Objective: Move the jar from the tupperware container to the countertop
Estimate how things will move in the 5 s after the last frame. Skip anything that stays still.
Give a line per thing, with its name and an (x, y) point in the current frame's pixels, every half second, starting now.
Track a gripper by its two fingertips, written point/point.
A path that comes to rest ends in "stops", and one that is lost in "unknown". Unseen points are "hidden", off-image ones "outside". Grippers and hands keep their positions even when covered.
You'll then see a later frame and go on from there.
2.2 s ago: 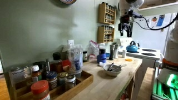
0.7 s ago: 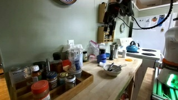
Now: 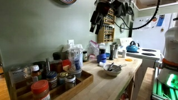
clear plastic jar: (75, 62) (75, 62) (75, 62) (75, 62) (75, 62) (75, 62) (74, 61) (74, 60) (73, 58) stops
translucent round tupperware container: (75, 72) (75, 72) (75, 72) (75, 72) (75, 72) (75, 72) (75, 72) (74, 70) (74, 69) (74, 68) (75, 69)
gripper: (96, 34)/(92, 32) (83, 40)/(80, 41) (83, 42)/(78, 45) (78, 47)/(73, 50) (74, 47)/(68, 50) (73, 46)/(67, 50) (75, 47)/(70, 52) (75, 50)/(70, 54) (75, 48)/(70, 52) (74, 41)/(69, 45) (75, 43)/(69, 45)

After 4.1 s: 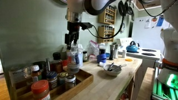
clear plastic jar: (73, 58) (74, 58) (75, 59) (76, 59) (80, 53) (84, 47) (85, 51) (89, 50) (90, 51) (91, 53) (90, 54)
translucent round tupperware container: (73, 68) (74, 69) (76, 69) (76, 70) (76, 71) stops
gripper: (74, 46)/(69, 49) (74, 42)/(69, 44) (75, 44)/(70, 46) (77, 47)/(72, 50) (75, 42)/(69, 44) (85, 36)/(81, 38) (87, 42)/(82, 42) (92, 41)/(87, 42) (94, 43)/(88, 45) (93, 46)/(87, 48) (92, 48)/(86, 50)

